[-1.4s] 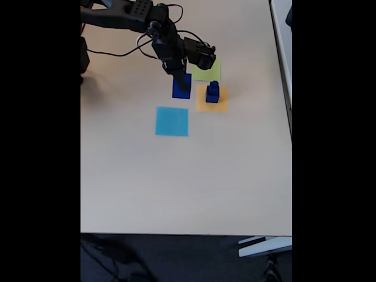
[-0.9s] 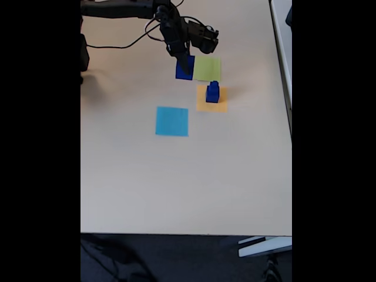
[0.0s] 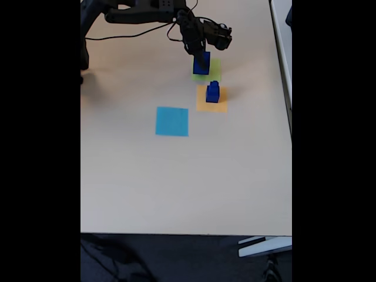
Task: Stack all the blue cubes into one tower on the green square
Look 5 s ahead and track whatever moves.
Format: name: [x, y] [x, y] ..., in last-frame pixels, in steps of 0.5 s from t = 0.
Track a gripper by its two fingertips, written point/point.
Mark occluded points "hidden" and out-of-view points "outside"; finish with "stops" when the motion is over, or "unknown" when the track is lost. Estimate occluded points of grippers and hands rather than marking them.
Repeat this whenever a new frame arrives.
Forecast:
gripper: [206, 55]/[206, 66] [209, 53]/[209, 64] [211, 54]/[212, 65] [211, 54]/[212, 65] [211, 55]/[212, 66] [211, 55]/[212, 67] [213, 54]/[215, 70] [215, 55]/[219, 71] [227, 48]/[232, 62] [228, 55]/[233, 70] [222, 71]/[225, 85]

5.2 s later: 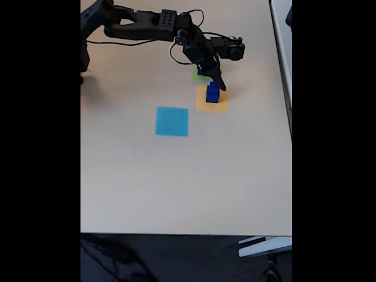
gripper: [222, 75]/[226, 89] [234, 34]/[241, 45] [224, 35]/[228, 52] [214, 48]/[215, 66] [208, 53]/[209, 70] [208, 53]/[209, 67] [207, 54]/[208, 65] [209, 51]/[211, 66] [218, 41]/[222, 59] [228, 40]/[234, 57] [227, 53]/[232, 71]

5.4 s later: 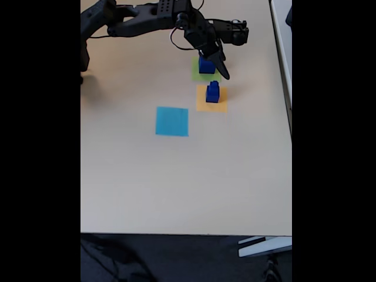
gripper: [226, 60]/[230, 78] [223, 65]/[227, 81] [221, 71]/[224, 85] [220, 73]/[223, 86] [219, 74]/[221, 86] [218, 75]/[221, 86] [218, 75]/[220, 84] [217, 76]/[219, 85] [215, 77]/[217, 85] stops

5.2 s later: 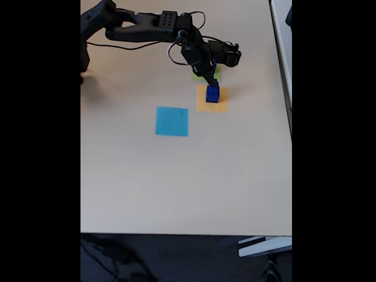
tiny blue cube: [214, 82] [214, 82] [214, 82] [214, 83] [214, 83] [214, 83] [214, 82] [214, 77] [213, 64] [213, 51] [210, 52]
gripper: [214, 79]/[216, 85] [214, 79]/[216, 86] [216, 77]/[217, 84] [216, 77]/[217, 82] [216, 77]/[217, 83] [216, 77]/[217, 83] [215, 79]/[216, 84] [215, 78]/[215, 80] [216, 74]/[217, 75] [213, 50]/[213, 51] [211, 52]/[211, 53]

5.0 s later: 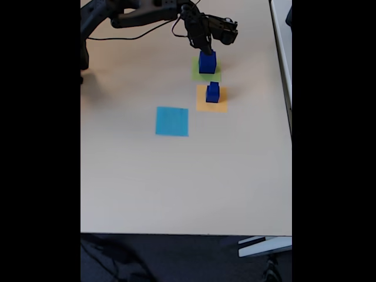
gripper: [211, 52]/[211, 53] [211, 53]/[211, 54] [211, 53]/[211, 54] [211, 52]/[211, 54] [210, 51]/[210, 53] [211, 51]/[210, 55] [212, 51]/[212, 58] [219, 53]/[221, 61] [215, 71]/[217, 83] [213, 77]/[215, 90] [213, 79]/[215, 92]

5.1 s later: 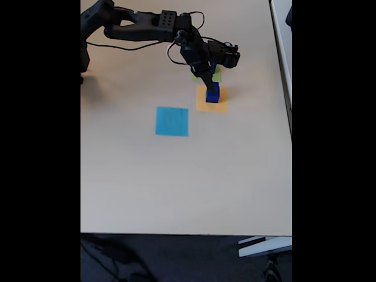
small blue cube: [214, 87] [214, 87] [214, 87] [214, 87] [214, 87] [214, 87] [213, 85] [211, 82] [208, 85] [198, 95] [188, 100]
gripper: [213, 78]/[215, 92] [213, 79]/[215, 92] [216, 81]/[218, 94] [216, 81]/[218, 94] [217, 83]/[219, 96] [216, 85]/[217, 94] [214, 85]/[215, 90] [212, 82]/[213, 87] [210, 85]/[210, 89] [200, 96]/[200, 101] [189, 100]/[189, 105]

